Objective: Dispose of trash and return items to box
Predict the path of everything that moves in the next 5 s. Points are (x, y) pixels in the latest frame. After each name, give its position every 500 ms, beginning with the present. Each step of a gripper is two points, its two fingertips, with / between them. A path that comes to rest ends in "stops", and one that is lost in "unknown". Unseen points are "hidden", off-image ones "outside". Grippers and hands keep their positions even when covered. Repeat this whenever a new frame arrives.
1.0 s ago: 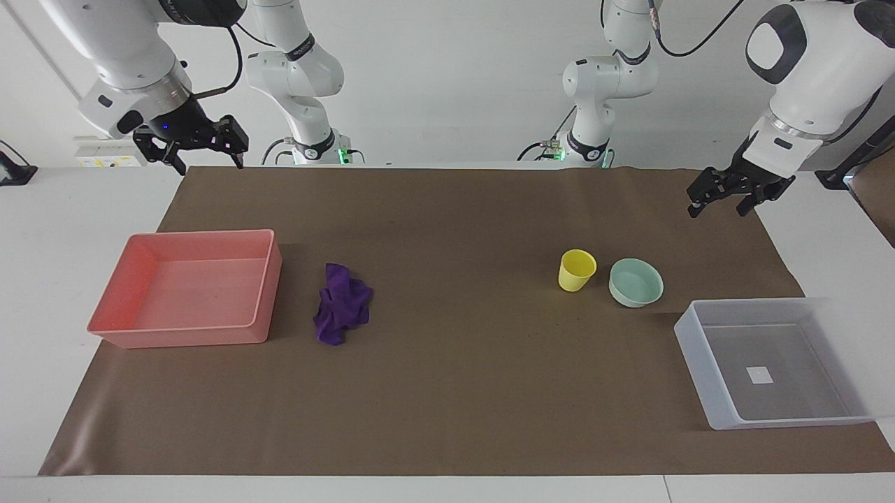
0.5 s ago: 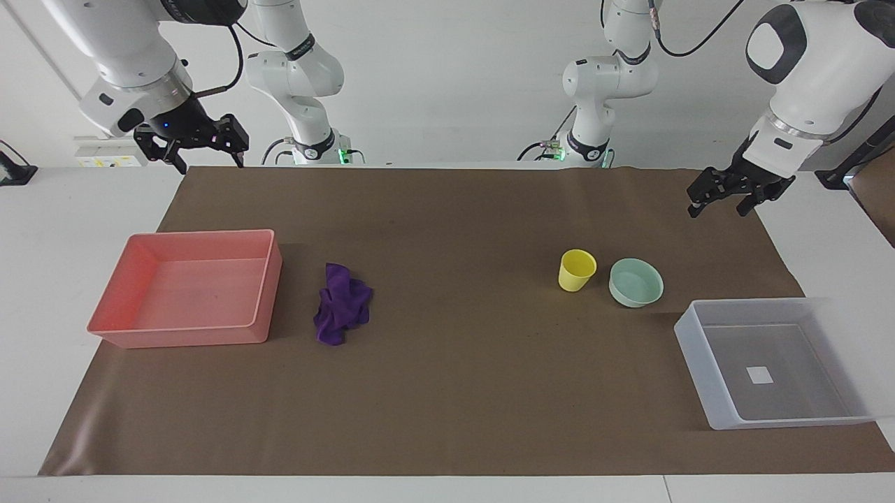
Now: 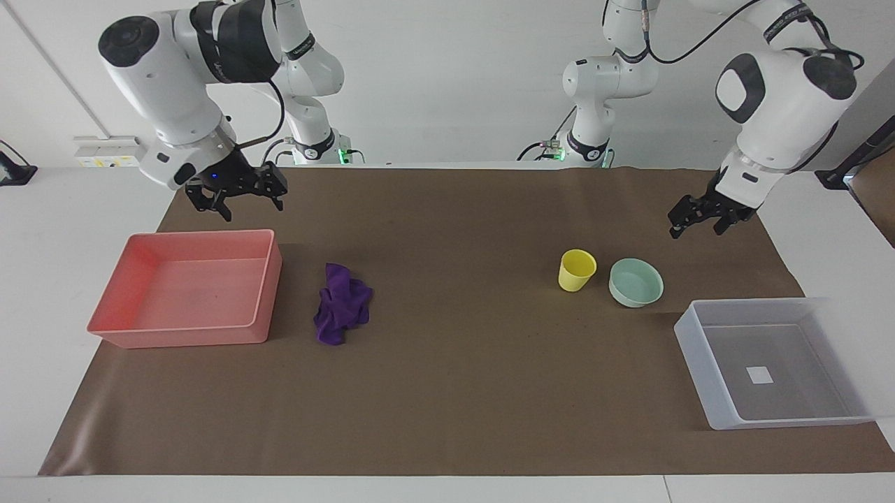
purple cloth: (343, 303) (343, 303) (342, 304) (339, 306) (303, 273) (226, 252) (207, 259) (223, 284) stops
mint green bowl: (635, 282) (635, 282) (636, 282) (646, 275) (731, 317) (758, 366) (754, 373) stops
robot's left gripper: (677, 235)/(717, 232) (647, 285)/(681, 279) (647, 290)/(658, 287) (666, 272)/(667, 272) (749, 298)/(750, 298) (774, 358)/(775, 357) (763, 367)/(779, 359) (740, 311)/(775, 301) (586, 278)/(622, 274) (574, 265)/(606, 261) (589, 274)/(597, 273)
robot's right gripper: (230, 217)/(278, 208) (288, 276)/(329, 264) (313, 311)/(348, 299) (332, 309)/(337, 307) (307, 271)/(311, 269) (217, 249)/(222, 249) (197, 258)/(201, 258) (199, 273)/(215, 272) (184, 263)/(226, 258) (187, 231)/(234, 224) (176, 195)/(227, 189)

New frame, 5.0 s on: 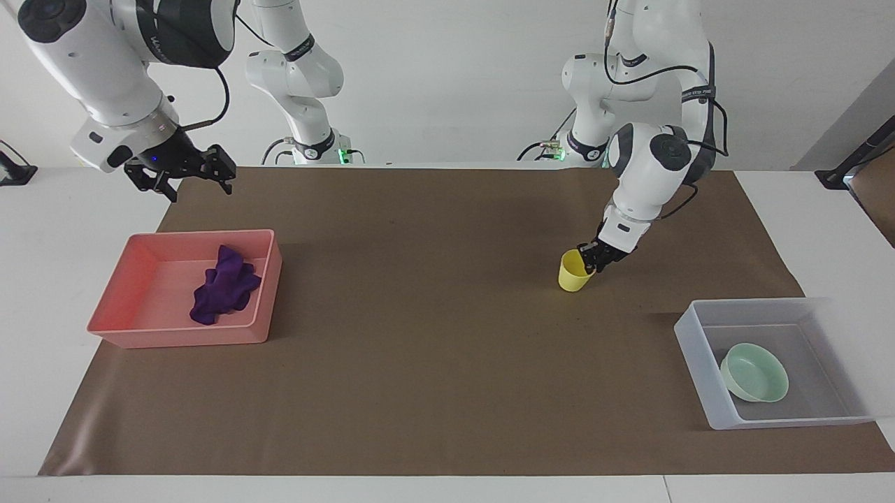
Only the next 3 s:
yellow cup: (576, 270) (650, 275) (755, 301) (791, 354) (775, 366) stops
robot's left gripper: (587, 273)/(597, 272) (673, 255)/(674, 255) (791, 286)/(791, 285) (813, 349)/(813, 349) (786, 360)/(797, 354) (735, 298)/(772, 288) (692, 203)/(738, 200)
robot's right gripper: (176, 197)/(227, 191) (171, 177)/(224, 171) (180, 175)/(232, 170) (185, 179)/(235, 172) (186, 180)/(237, 171) (189, 179)/(240, 171) (195, 180)/(245, 171)

